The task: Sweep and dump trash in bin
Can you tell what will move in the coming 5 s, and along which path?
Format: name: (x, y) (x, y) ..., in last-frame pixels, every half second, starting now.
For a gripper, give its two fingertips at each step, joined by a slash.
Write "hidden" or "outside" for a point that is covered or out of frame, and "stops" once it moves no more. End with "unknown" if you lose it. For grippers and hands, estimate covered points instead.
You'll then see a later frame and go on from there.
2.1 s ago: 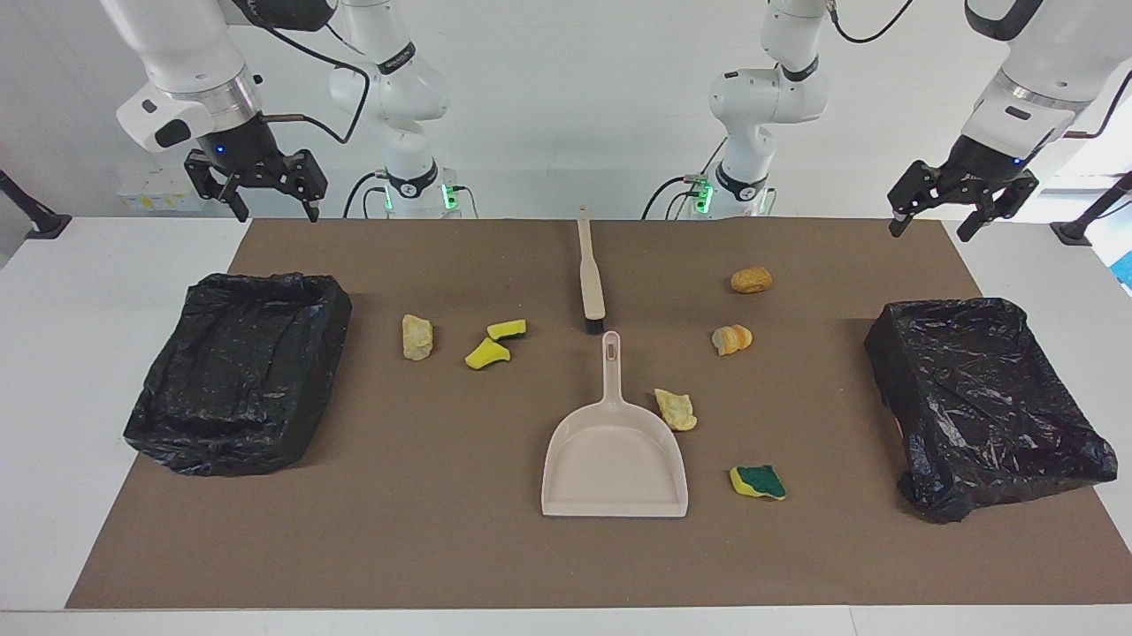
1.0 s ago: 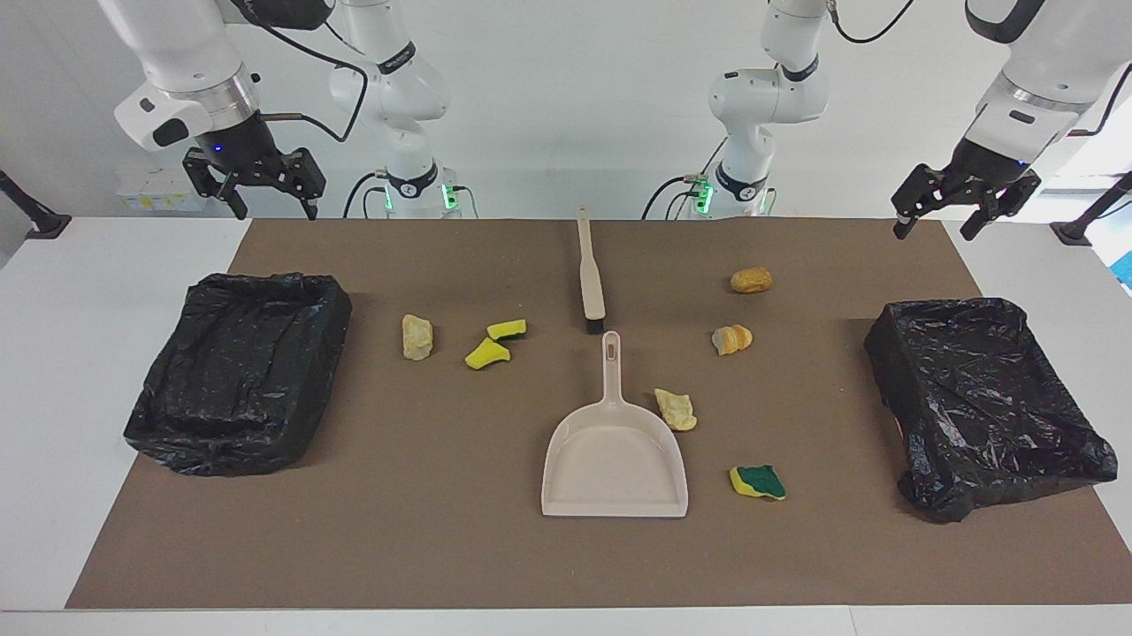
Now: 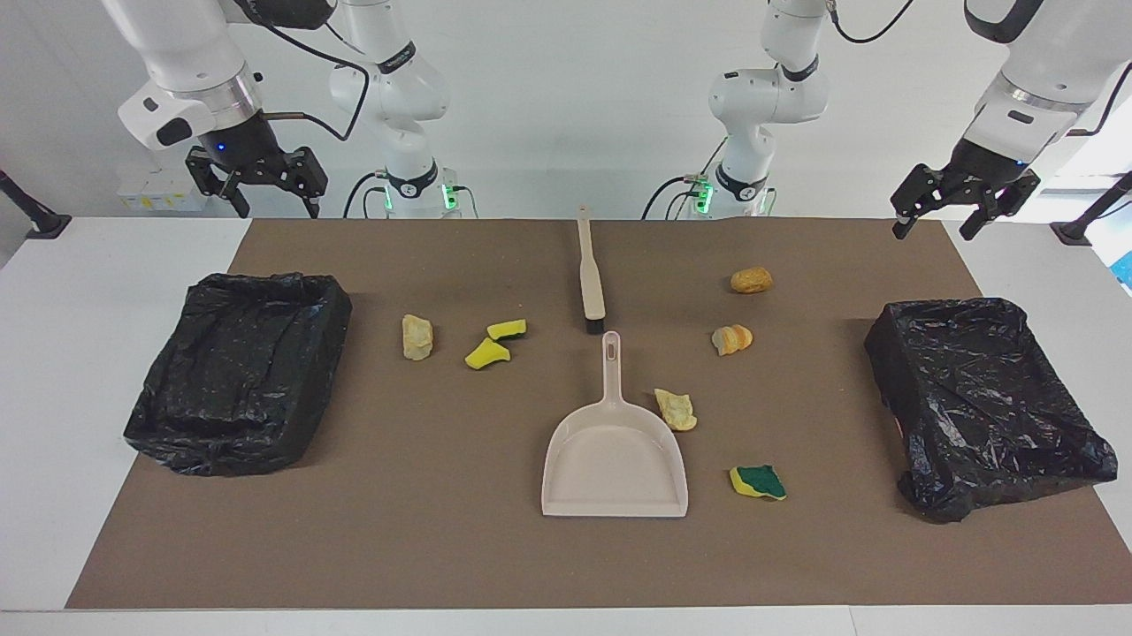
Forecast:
beige hand brush: (589, 276) (589, 276) (589, 276) (589, 276) (589, 276) (589, 276) (589, 276) (589, 276) (589, 276) (593, 275) (635, 268)
robot's left gripper: (903, 234)/(965, 234) (887, 236)/(950, 237) (789, 244)/(848, 247) (701, 240)/(755, 244) (637, 245)/(686, 247) (587, 249)/(633, 251) (574, 244)/(616, 246) (573, 243)/(614, 245) (580, 245)/(605, 246) (589, 246)/(601, 246) (624, 235)/(636, 234)
robot's right gripper: (248, 214)/(313, 214) (249, 213)/(314, 214) (251, 213)/(316, 213) (255, 212)/(319, 212) (264, 218)/(329, 217) (321, 247)/(383, 237) (431, 308)/(486, 288) (513, 355)/(564, 334) (563, 375)/(614, 358) (587, 382)/(637, 372) (601, 382)/(634, 374)

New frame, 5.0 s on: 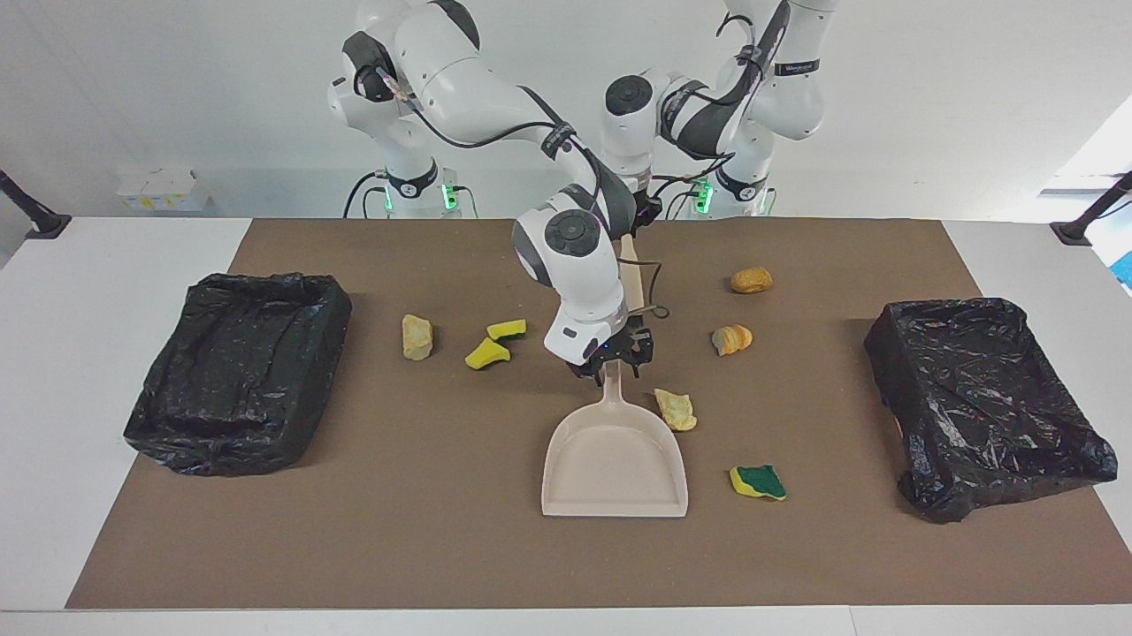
beige dustpan: (614, 450) (631, 454) (617, 433) (596, 404) (561, 366) (546, 346) (541, 339) (545, 339) (554, 339) stops
beige hand brush: (628, 269) (709, 263) (753, 258) (778, 256) (764, 274) (754, 307) (740, 319) (745, 291) (747, 267) (726, 286) (715, 318)
brown bread roll: (752, 279) (752, 279) (752, 279) (750, 280) (740, 288) (725, 302) (716, 299) (716, 297) (717, 298) (710, 304) (698, 322)
small croissant piece: (730, 339) (730, 339) (730, 339) (730, 339) (730, 339) (728, 340) (715, 343) (715, 343) (715, 343) (715, 343) (698, 351)
robot's left gripper: (619, 237)/(630, 236) (686, 226)/(697, 222) (728, 227)/(738, 220) (741, 228)/(749, 220) (726, 253)/(734, 245) (720, 284)/(729, 277) (716, 287)/(728, 283) (725, 250)/(737, 245) (712, 232)/(722, 226) (694, 255)/(703, 249) (694, 287)/(705, 284)
robot's right gripper: (600, 382)/(635, 374) (605, 383)/(623, 379) (552, 370)/(569, 363) (536, 347)/(550, 335) (498, 325)/(507, 311) (487, 325)/(489, 310) (483, 325)/(484, 310) (487, 325)/(489, 310) (492, 328)/(494, 313) stops

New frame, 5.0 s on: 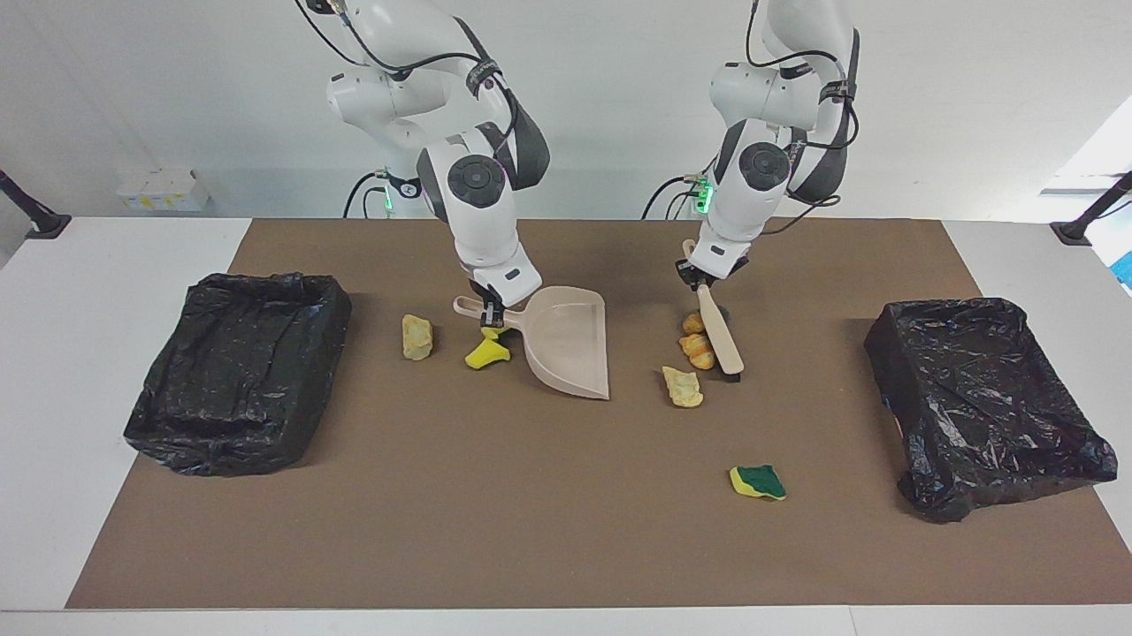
beige hand brush: (715, 320) (651, 312) (597, 299) (632, 294) (703, 293) (734, 289) (718, 306) (688, 316) (636, 302) (607, 291) (630, 309)
brown bread roll: (697, 323) (701, 325) (702, 325) (702, 325) (702, 325) (702, 325) (692, 331) (668, 337) (613, 335) (569, 327) (598, 337)
small croissant piece: (697, 352) (632, 347) (601, 345) (603, 343) (608, 344) (608, 345) (608, 343) (607, 338) (596, 323) (562, 302) (568, 304)
robot's left gripper: (693, 288)/(705, 285) (641, 281)/(653, 282) (593, 263)/(605, 266) (618, 253)/(630, 255) (688, 254)/(701, 251) (706, 253)/(717, 248) (696, 280)/(706, 275) (663, 285)/(673, 282) (624, 265)/(635, 265) (593, 249)/(605, 251) (630, 269)/(643, 272)

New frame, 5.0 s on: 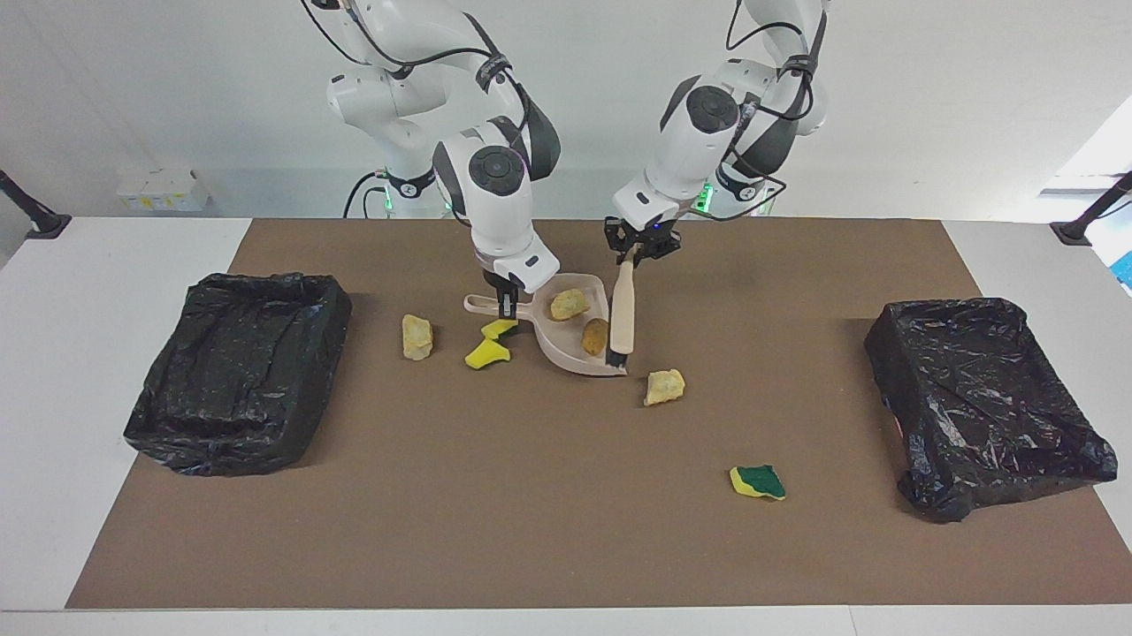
beige hand brush: (623, 304) (709, 358) (801, 416) (824, 449) (791, 443) (719, 390) (659, 332) (623, 317) (634, 307) (633, 280) (634, 269)
brown bread roll: (594, 336) (641, 348) (645, 348) (648, 349) (649, 350) (645, 345) (624, 312) (611, 300) stops
pale yellow bread chunk: (665, 387) (665, 387) (665, 387) (665, 387) (664, 386) (653, 378) (590, 332) (558, 320) stops
green and yellow sponge piece: (757, 481) (757, 481) (757, 481) (757, 481) (744, 464) (677, 402) (620, 342) (589, 331) (602, 342) (607, 326) (613, 324)
robot's left gripper: (623, 265)/(635, 267) (707, 312)/(720, 316) (801, 365)/(816, 368) (841, 405)/(857, 411) (812, 400)/(825, 408) (743, 351)/(754, 359) (677, 299)/(686, 307) (639, 280)/(649, 287) (630, 268)/(642, 269) (619, 244)/(630, 243) (626, 237)/(637, 235)

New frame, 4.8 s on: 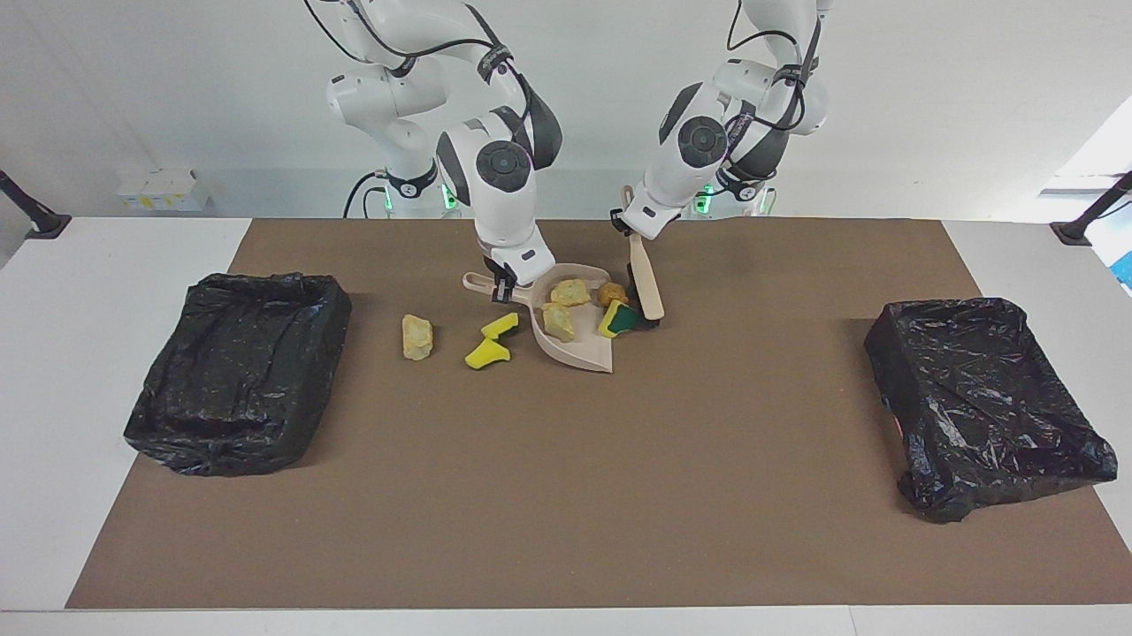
beige dustpan: (564, 314) (564, 314) (564, 314) (563, 317) (563, 321) (549, 325) (520, 328) (508, 328) (520, 327) (551, 322) (558, 322)
beige hand brush: (640, 267) (624, 274) (607, 281) (587, 273) (596, 257) (613, 245) (610, 243) (602, 248) (612, 273) (607, 298) (598, 301)
brown bread roll: (610, 295) (595, 305) (581, 316) (570, 321) (576, 324) (564, 326) (543, 329) (541, 328) (555, 325) (584, 318) (577, 319)
small croissant piece: (570, 291) (569, 291) (568, 291) (562, 292) (565, 294) (550, 300) (530, 305) (524, 305) (534, 302) (563, 297) (564, 294)
pale yellow bread chunk: (557, 322) (555, 322) (552, 322) (548, 322) (551, 326) (538, 329) (518, 331) (517, 332) (534, 330) (561, 329) (551, 327)
green and yellow sponge piece: (619, 320) (604, 331) (588, 342) (582, 347) (592, 353) (580, 358) (553, 361) (547, 360) (564, 357) (593, 350) (584, 348)
robot's left gripper: (626, 234)/(637, 232) (616, 249)/(627, 247) (598, 249)/(610, 249) (580, 239)/(591, 241) (586, 213)/(598, 214) (596, 200)/(608, 200) (592, 215)/(603, 213) (586, 220)/(597, 218) (594, 245)/(605, 244) (589, 270)/(600, 269) (579, 272)/(591, 271)
robot's right gripper: (506, 300)/(509, 286) (506, 300)/(509, 286) (506, 300)/(508, 286) (506, 304)/(509, 289) (508, 302)/(511, 288) (503, 304)/(506, 289) (456, 309)/(458, 293) (454, 307)/(455, 292) (465, 315)/(466, 300) (493, 314)/(495, 300) (501, 315)/(504, 301)

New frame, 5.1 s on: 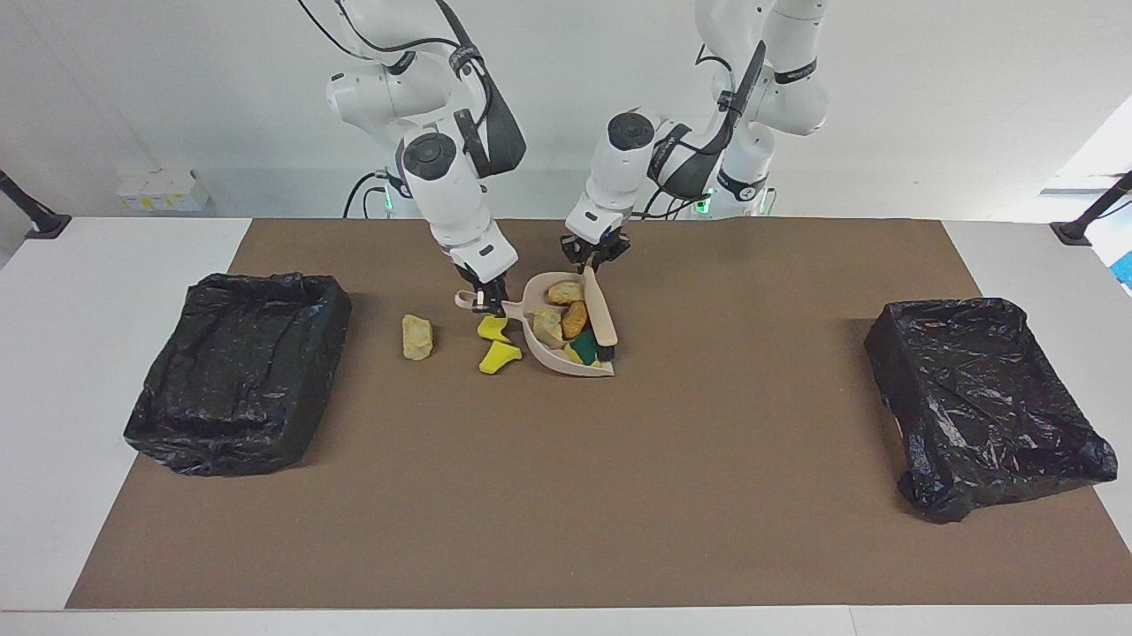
beige dustpan: (559, 322) (554, 323) (547, 328) (545, 330) (541, 338) (528, 338) (493, 344) (487, 348) (506, 355) (554, 353) (561, 348)
beige hand brush: (596, 302) (596, 302) (596, 302) (594, 297) (599, 281) (609, 260) (610, 256) (604, 256) (631, 287) (644, 311) (644, 314)
brown bread roll: (575, 320) (570, 320) (566, 327) (564, 329) (568, 340) (561, 341) (526, 350) (519, 355) (539, 361) (585, 355) (592, 346)
small croissant piece: (564, 293) (563, 293) (561, 298) (561, 300) (572, 315) (564, 313) (530, 324) (522, 327) (543, 333) (587, 328) (594, 320)
pale yellow bread chunk: (548, 327) (543, 327) (536, 332) (534, 334) (533, 342) (520, 341) (489, 347) (480, 351) (500, 358) (543, 357) (548, 353)
green and yellow sponge piece: (582, 348) (577, 350) (570, 357) (568, 359) (564, 368) (559, 369) (523, 379) (515, 383) (536, 391) (585, 385) (592, 378)
yellow sponge wedge: (499, 357) (499, 357) (495, 357) (494, 359) (484, 362) (476, 362) (466, 364) stops
robot's left gripper: (579, 272)/(590, 271) (579, 272)/(590, 271) (579, 272)/(590, 271) (578, 268)/(589, 267) (584, 248)/(595, 247) (594, 226)/(605, 224) (595, 225)/(606, 224) (582, 225)/(593, 224) (612, 255)/(623, 254) (629, 279)/(640, 278) (627, 283)/(639, 284)
robot's right gripper: (501, 315)/(504, 301) (493, 319)/(496, 305) (484, 323)/(488, 309) (477, 330)/(483, 308) (476, 328)/(480, 314) (465, 327)/(467, 313) (425, 323)/(429, 308) (416, 327)/(419, 312) (439, 333)/(443, 319) (488, 341)/(491, 327) (487, 347)/(490, 331)

